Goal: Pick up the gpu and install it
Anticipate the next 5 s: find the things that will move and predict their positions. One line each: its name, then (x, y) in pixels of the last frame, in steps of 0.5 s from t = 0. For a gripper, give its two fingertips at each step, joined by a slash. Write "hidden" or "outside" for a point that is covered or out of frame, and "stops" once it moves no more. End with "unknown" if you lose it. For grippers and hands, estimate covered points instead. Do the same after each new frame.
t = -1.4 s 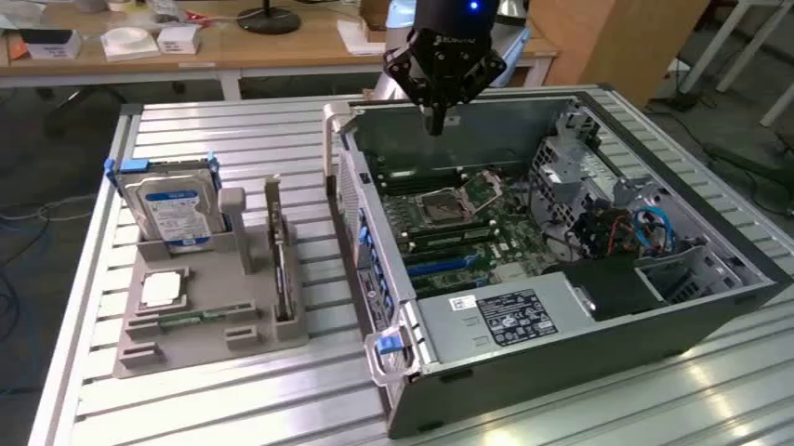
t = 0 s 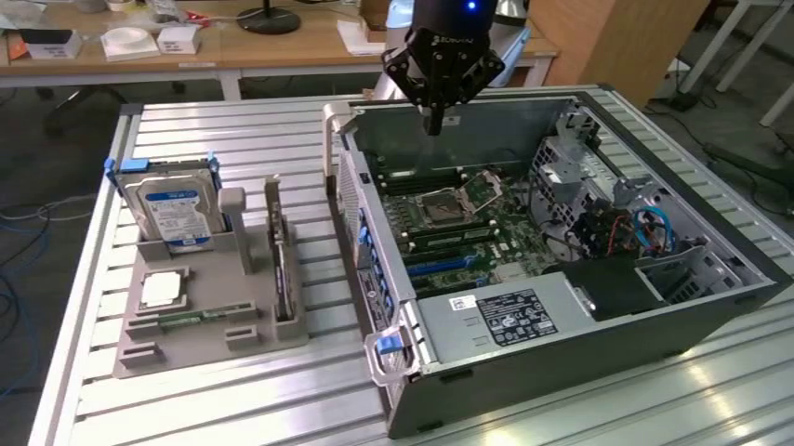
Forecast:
black two-finger gripper: (428, 134)/(435, 134) (422, 135)/(430, 135) (417, 136)/(424, 136) (410, 137)/(417, 137) (401, 137)/(408, 137) (392, 138)/(399, 138) (383, 138)/(390, 138) (374, 139)/(381, 139) (363, 140)/(370, 140) (352, 141)/(360, 141) (340, 142)/(348, 142)

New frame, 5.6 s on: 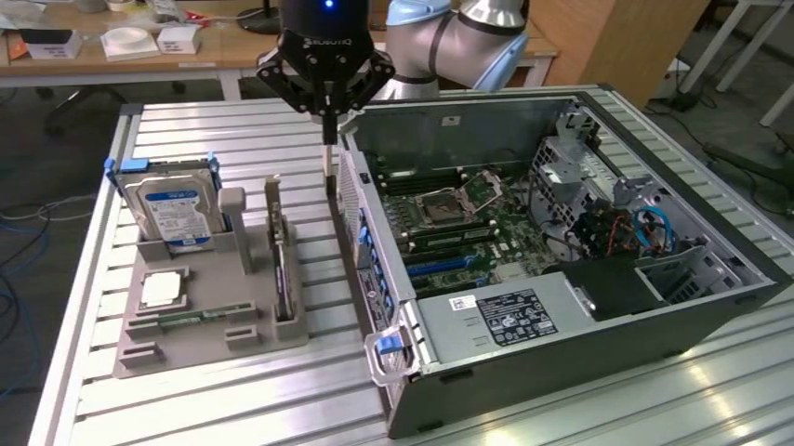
black two-finger gripper: (326, 144)/(334, 144) (314, 145)/(321, 145) (302, 146)/(309, 146) (290, 147)/(298, 147) (276, 148)/(284, 148) (264, 150)/(272, 150) (254, 151)/(263, 151) (254, 151)/(263, 151) (254, 151)/(264, 151) (251, 151)/(266, 151) (241, 151)/(276, 149)

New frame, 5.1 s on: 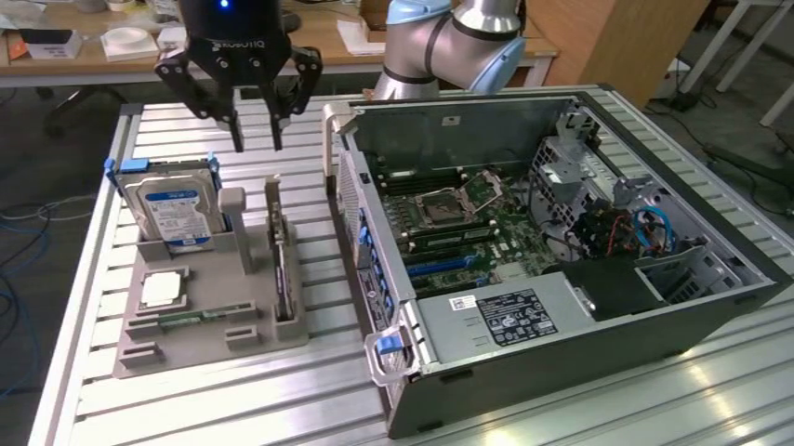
black two-finger gripper: (239, 151)/(278, 149) (234, 152)/(283, 149) (230, 156)/(285, 152) (230, 163)/(285, 159) (231, 171)/(286, 166) (234, 183)/(289, 178) (236, 193)/(290, 188) (238, 202)/(292, 197) (240, 211)/(293, 206) (241, 219)/(294, 214) (242, 227)/(295, 223)

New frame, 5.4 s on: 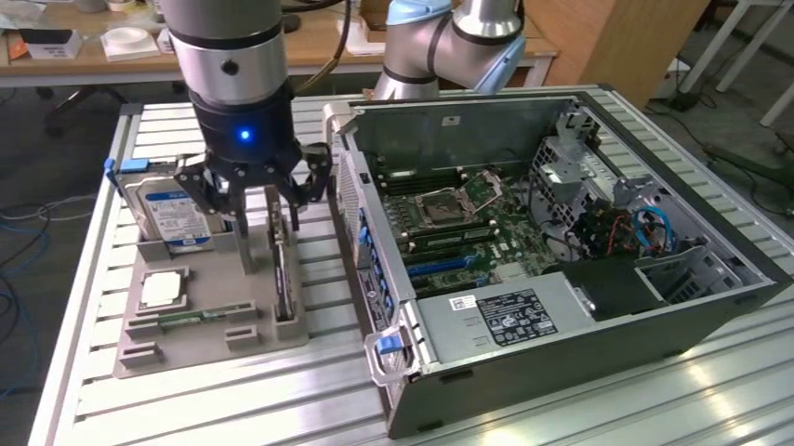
black two-finger gripper: (243, 234)/(295, 229) (245, 241)/(296, 235) (247, 248)/(297, 242) (248, 255)/(298, 249) (249, 260)/(298, 254) (250, 266)/(299, 260) (251, 271)/(299, 265) (252, 276)/(300, 270) (253, 281)/(301, 274) (254, 284)/(301, 278) (254, 287)/(301, 280)

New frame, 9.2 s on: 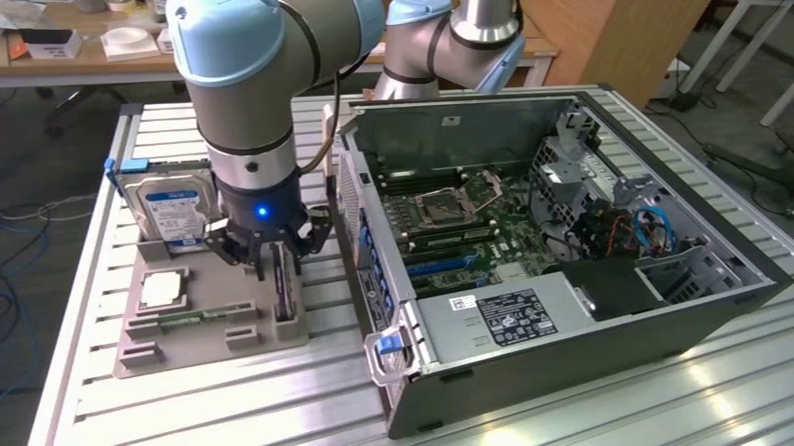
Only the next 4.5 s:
slim graphics card: (280, 261) (280, 261) (280, 261) (280, 261) (280, 261) (280, 261) (279, 257) (279, 253) (278, 249) (277, 245)
black two-finger gripper: (262, 280)/(299, 275) (263, 280)/(297, 276) (266, 280)/(295, 276) (266, 280)/(295, 276) (269, 280)/(293, 277) (272, 280)/(290, 278) (271, 275)/(290, 273) (270, 271)/(289, 268) (269, 266)/(289, 263) (268, 261)/(288, 259)

